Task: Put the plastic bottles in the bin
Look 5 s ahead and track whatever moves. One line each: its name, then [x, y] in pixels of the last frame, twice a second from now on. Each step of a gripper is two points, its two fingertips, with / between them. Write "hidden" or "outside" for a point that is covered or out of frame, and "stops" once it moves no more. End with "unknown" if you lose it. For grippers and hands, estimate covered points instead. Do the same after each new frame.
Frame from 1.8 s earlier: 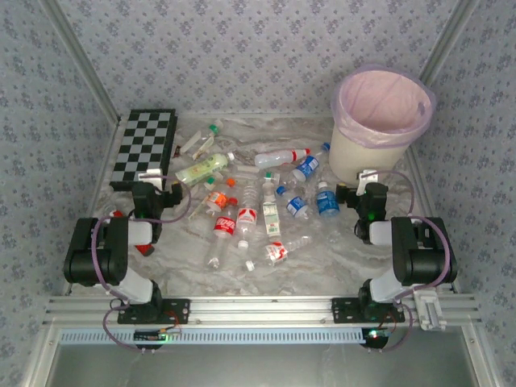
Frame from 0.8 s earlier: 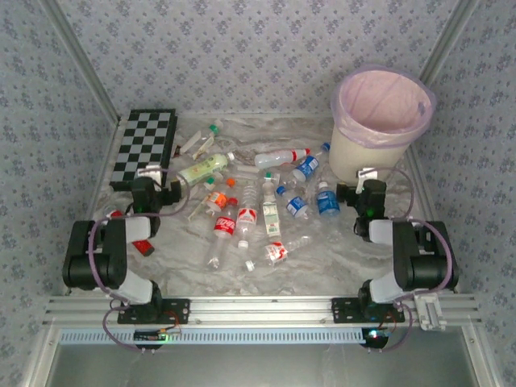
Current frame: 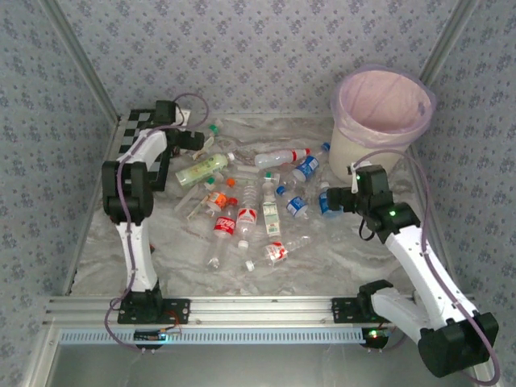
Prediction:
square clear bottle with flower label: [201, 140] [202, 140] [201, 129] [199, 114] [227, 134] [255, 153] [275, 145] [373, 99] [386, 96] [372, 107] hidden
robot's left gripper: [175, 139]/[199, 142] [184, 141]/[206, 147] [188, 148]/[201, 152] [186, 129]/[201, 132] [236, 171]/[249, 174] [241, 167]/[254, 171] [239, 163]/[260, 169] [214, 167]/[239, 166] [206, 175]/[233, 173] [197, 184]/[225, 186] [190, 204]/[218, 205]
robot's right gripper: [334, 193]/[366, 191] [332, 194]/[364, 191] [329, 181]/[362, 178] [292, 146]/[319, 147] [255, 130]/[276, 134] [256, 127]/[264, 129] [279, 116]/[286, 118] [397, 68]/[410, 71] [397, 66]/[409, 68] [364, 108]/[373, 109] [354, 120]/[382, 123]

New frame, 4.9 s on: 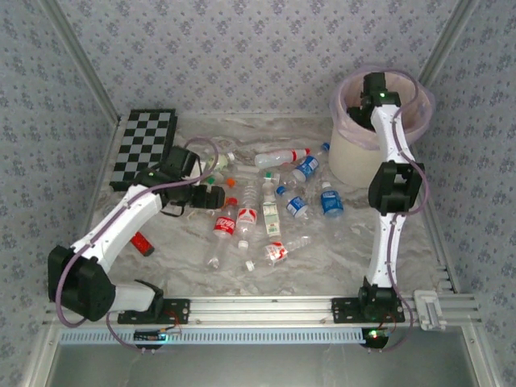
yellow-green bottle with white cap: [203, 169] [203, 169] [202, 162] [202, 154] [201, 146] [233, 139] [245, 142] [247, 143] [311, 125] [375, 106] hidden
robot's left gripper: [192, 199]/[219, 200] [184, 183]/[211, 186] [179, 169]/[201, 176] [184, 170]/[198, 175] [188, 156]/[199, 160] [227, 155]/[237, 155] [237, 156]/[246, 157] [238, 157]/[250, 158] [212, 162]/[237, 168] [185, 177]/[213, 182] [184, 187]/[208, 191]
robot's right gripper: [352, 124]/[375, 127] [381, 87]/[416, 93] [359, 107]/[393, 111] [359, 117]/[394, 121] [350, 113]/[384, 117] [252, 113]/[275, 111] [246, 124]/[264, 125] [249, 126]/[260, 127] [332, 89]/[347, 90] [406, 69]/[422, 71] [383, 105]/[395, 106]

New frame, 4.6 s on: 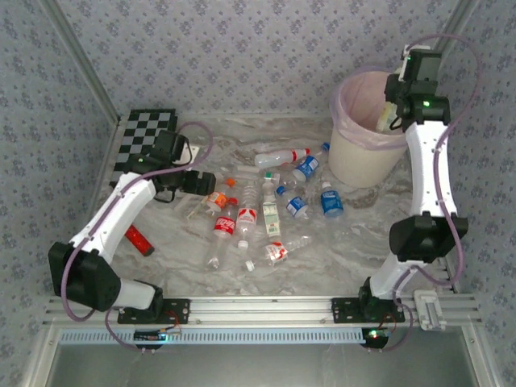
yellow-green bottle with white cap: [393, 101] hidden hidden [378, 139] [379, 139] [377, 139] [377, 139] [377, 139] [377, 139] [377, 139] hidden
square clear bottle with green-white label: [198, 198] [198, 198] [198, 198] [197, 198] [196, 197] [197, 192] [227, 172] [255, 156] [267, 162] [281, 155] [343, 125]
robot's left gripper: [183, 181]/[210, 185] [187, 190]/[209, 194] [191, 207]/[215, 211] [173, 200]/[201, 202] [176, 209]/[201, 210] [182, 208]/[199, 209] [203, 178]/[218, 178] [242, 172]/[254, 173] [252, 176]/[263, 179] [246, 170]/[269, 177] [236, 166]/[261, 170]
robot's right gripper: [398, 82]/[413, 83] [375, 119]/[386, 119] [362, 136]/[382, 137] [377, 101]/[411, 104] [373, 115]/[407, 123] [354, 140]/[384, 149] [284, 141]/[304, 144] [262, 137]/[279, 143] [266, 136]/[275, 140] [281, 127]/[290, 130] [370, 94]/[384, 96]

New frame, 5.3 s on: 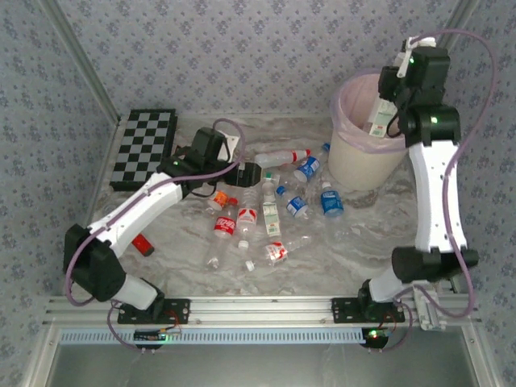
small orange-label bottle: [218, 198] [218, 198] [218, 198] [218, 198] [218, 198] [220, 197] [225, 177] [235, 156] [257, 146] [267, 142] [347, 97]
robot's left gripper: [232, 170]/[258, 174] [222, 175]/[249, 178] [221, 179]/[248, 183] [219, 183]/[246, 187] [199, 193]/[226, 195] [198, 208]/[222, 209] [204, 207]/[220, 208] [228, 170]/[242, 168] [253, 167]/[264, 166] [251, 166]/[268, 164] [229, 179]/[252, 178]
robot's right gripper: [392, 72]/[406, 74] [384, 82]/[397, 83] [361, 124]/[371, 125] [350, 135]/[367, 138] [363, 107]/[391, 112] [359, 109]/[391, 114] [333, 136]/[359, 141] [264, 142]/[282, 144] [255, 136]/[270, 140] [264, 128]/[274, 131] [359, 78]/[378, 81]

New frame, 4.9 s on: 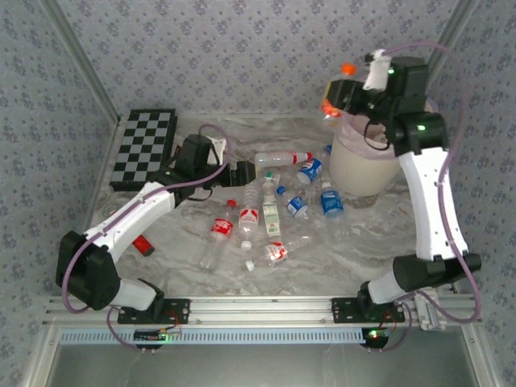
small orange-label bottle: [337, 98] [391, 100] [387, 125] hidden hidden [381, 139] hidden hidden hidden [381, 139] [381, 139]
cola bottle with red cap: [218, 235] [218, 235] [218, 235] [218, 235] [218, 235] [218, 235] [219, 235] [220, 235] [235, 201] [253, 162] [262, 150]
robot's left gripper: [233, 174]/[255, 172] [225, 182]/[250, 181] [221, 186]/[246, 186] [220, 187]/[245, 187] [218, 187]/[244, 188] [212, 198]/[239, 202] [193, 250]/[222, 253] [200, 257]/[224, 258] [208, 234]/[221, 236] [246, 173]/[255, 174] [257, 178]/[265, 179]
robot's right gripper: [330, 89]/[346, 91] [389, 88]/[409, 89] [378, 126]/[395, 126] [375, 146]/[390, 146] [374, 142]/[396, 143] [377, 103]/[415, 102] [357, 129]/[395, 134] [351, 139]/[387, 144] [335, 130]/[366, 135] [268, 134]/[287, 136] [259, 124]/[276, 127]

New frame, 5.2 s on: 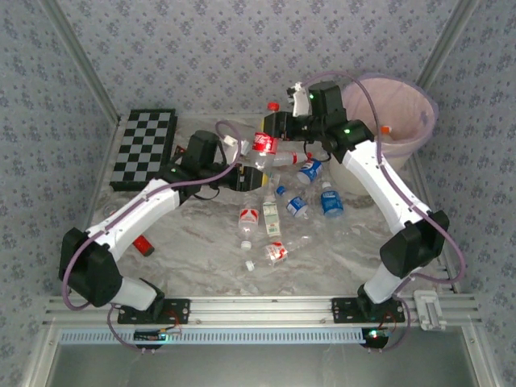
cola bottle with red cap: [264, 150] [289, 132] [326, 117] [349, 123] [372, 130] [380, 133] stops
robot's left gripper: [257, 178]/[266, 180] [248, 175]/[266, 180] [236, 191]/[257, 193] [230, 197]/[252, 198] [229, 202]/[252, 203] [231, 203]/[254, 204] [233, 196]/[257, 196] [234, 169]/[256, 179] [249, 149]/[266, 165] [254, 154]/[270, 167] [260, 160]/[270, 167]
robot's right gripper: [264, 125]/[274, 126] [282, 111]/[293, 111] [404, 58]/[420, 60] [396, 91]/[410, 91] [379, 118]/[391, 118] [378, 115]/[388, 117] [372, 122]/[397, 127] [382, 115]/[414, 124] [372, 145]/[401, 155] [372, 149]/[400, 159] [370, 150]/[397, 161]

